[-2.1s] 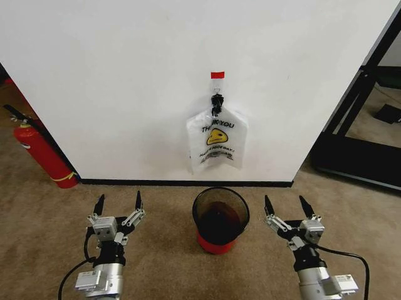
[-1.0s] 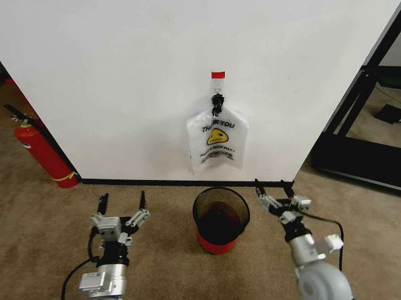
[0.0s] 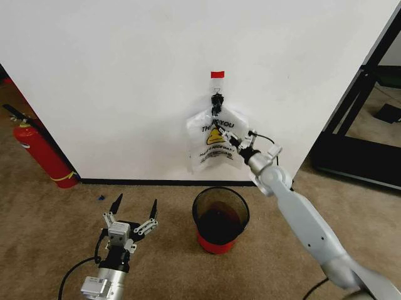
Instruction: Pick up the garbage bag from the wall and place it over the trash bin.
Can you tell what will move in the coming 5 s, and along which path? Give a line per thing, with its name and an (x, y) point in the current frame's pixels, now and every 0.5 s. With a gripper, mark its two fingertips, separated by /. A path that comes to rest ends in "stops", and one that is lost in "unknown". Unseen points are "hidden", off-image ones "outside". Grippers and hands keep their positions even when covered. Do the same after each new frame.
translucent plastic bag with blue tape: (217, 136) (217, 136) (215, 136) (217, 136) (215, 136) (215, 136) (215, 136) (215, 136) (214, 136) (214, 139) (215, 146)
robot's left gripper: (124, 196)/(155, 201) (125, 194)/(155, 199) (125, 192)/(156, 197) (125, 193)/(155, 197) (125, 193)/(156, 197) (125, 193)/(156, 198) (127, 195)/(158, 200) (128, 196)/(159, 200) (130, 196)/(160, 200) (132, 195)/(163, 199) (136, 195)/(166, 200)
robot's right gripper: (227, 130)/(217, 124) (222, 116)/(214, 110) (216, 112)/(209, 107) (217, 116)/(210, 112) (220, 116)/(212, 110) (213, 113)/(210, 110) (215, 114)/(215, 114) (212, 129)/(212, 129) (212, 140)/(212, 140) (211, 161)/(211, 161) (215, 177)/(215, 177)

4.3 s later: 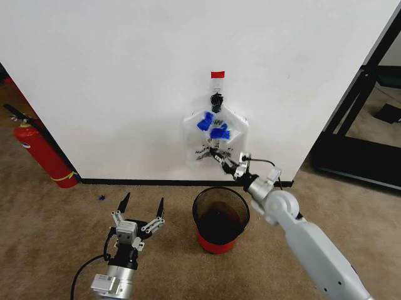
translucent plastic bag with blue tape: (214, 136) (215, 143) (215, 150) (215, 154) (215, 156) (217, 154) (219, 148) stops
robot's left gripper: (131, 195)/(161, 199) (134, 195)/(164, 199) (137, 195)/(167, 200) (139, 195)/(169, 200) (140, 195)/(170, 200) (146, 192)/(176, 198) (170, 167)/(196, 179) (216, 141)/(240, 159) (230, 143)/(249, 161) (226, 149)/(240, 163) (229, 151)/(237, 159)
robot's right gripper: (211, 151)/(211, 151) (213, 169)/(213, 169) (218, 187)/(218, 187) (222, 201)/(221, 201) (221, 210)/(221, 210) (229, 195)/(229, 195) (231, 178)/(231, 178) (233, 184)/(232, 184) (234, 187)/(234, 187) (235, 187)/(235, 187) (237, 185)/(237, 185)

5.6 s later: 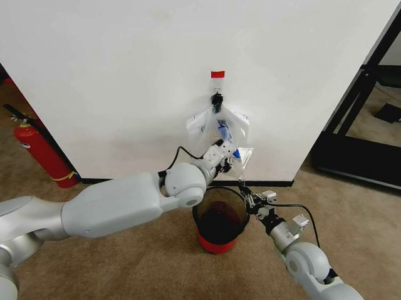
translucent plastic bag with blue tape: (221, 148) (222, 145) (222, 145) (222, 145) (222, 146) (222, 146) (222, 146) (223, 146) (226, 148) (224, 152) (222, 165)
robot's left gripper: (230, 150)/(230, 151) (221, 139)/(221, 139) (222, 146)/(223, 146) (224, 146)/(225, 146) (223, 146)/(223, 146) (222, 148)/(222, 148) (223, 149)/(223, 149) (221, 149)/(221, 149) (214, 147)/(214, 147) (203, 158)/(203, 158) (198, 171)/(198, 171)
robot's right gripper: (239, 185)/(239, 185) (249, 183)/(243, 184) (277, 160)/(257, 165) (259, 133)/(238, 147) (248, 139)/(230, 156) (238, 139)/(227, 152) (236, 147)/(233, 150) (243, 152)/(243, 152) (252, 148)/(252, 148) (254, 161)/(254, 161) (251, 173)/(251, 173)

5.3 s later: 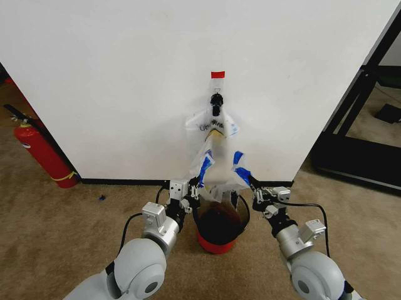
translucent plastic bag with blue tape: (221, 172) (223, 168) (226, 176) (226, 186) (226, 188) (220, 198) (220, 206) (221, 210) (220, 214) (220, 219) (221, 225)
robot's left gripper: (198, 177)/(198, 177) (195, 164)/(195, 164) (205, 149)/(205, 149) (213, 148)/(213, 149) (205, 153)/(205, 153) (189, 187)/(189, 187) (199, 210)/(200, 210) (192, 225)/(192, 225) (183, 229)/(183, 229) (189, 236)/(189, 236) (191, 251)/(191, 251)
robot's right gripper: (249, 177)/(249, 177) (257, 164)/(257, 164) (270, 154)/(269, 154) (276, 146)/(276, 146) (257, 151)/(257, 151) (248, 178)/(248, 178) (251, 193)/(251, 193) (253, 210)/(253, 210) (256, 215)/(256, 215) (258, 224)/(258, 224) (262, 232)/(262, 232)

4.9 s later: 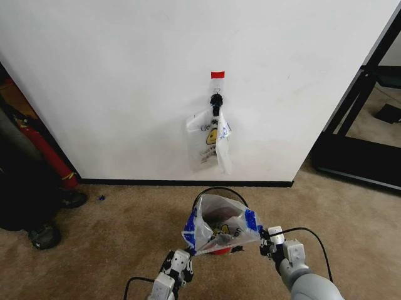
robot's left gripper: (190, 248)/(191, 248) (199, 255)/(199, 255) (198, 251)/(198, 251) (201, 251)/(201, 252) (201, 253)/(202, 253) (195, 246)/(201, 249) (186, 235)/(204, 246) (181, 225)/(206, 239) (173, 212)/(199, 224) (172, 212)/(198, 224) (168, 181)/(192, 191)
robot's right gripper: (261, 231)/(261, 231) (264, 229)/(264, 229) (262, 223)/(262, 223) (261, 220)/(261, 220) (258, 222)/(258, 223) (260, 222)/(255, 223) (268, 222)/(251, 225) (273, 220)/(248, 225) (278, 214)/(253, 221) (274, 219)/(251, 224) (277, 212)/(255, 216)

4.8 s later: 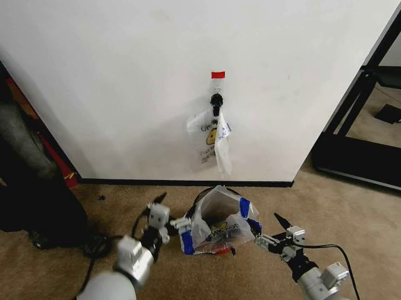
translucent plastic bag with blue tape: (219, 223) (219, 223) (219, 223) (219, 223) (219, 225) (222, 226) (234, 224) (237, 216) (225, 204) (219, 206) (214, 207)
black and red trash bin: (219, 220) (219, 220) (219, 220) (219, 220) (220, 220) (221, 220) (226, 221) (222, 214) (209, 205) (203, 210) (199, 214)
robot's left gripper: (167, 195)/(194, 205) (183, 165)/(204, 176) (195, 165)/(211, 178) (205, 168)/(219, 182) (207, 173)/(220, 187) (210, 185)/(218, 194) (214, 192)/(216, 193) (210, 188)/(210, 188) (194, 182)/(195, 182) (178, 183)/(179, 183) (183, 197)/(184, 197)
robot's right gripper: (273, 214)/(250, 220) (285, 210)/(262, 211) (288, 212)/(264, 215) (286, 215)/(263, 217) (284, 216)/(261, 218) (284, 218)/(261, 220) (285, 217)/(262, 219) (286, 217)/(262, 218) (285, 214)/(261, 216) (281, 214)/(257, 216) (278, 216)/(254, 218)

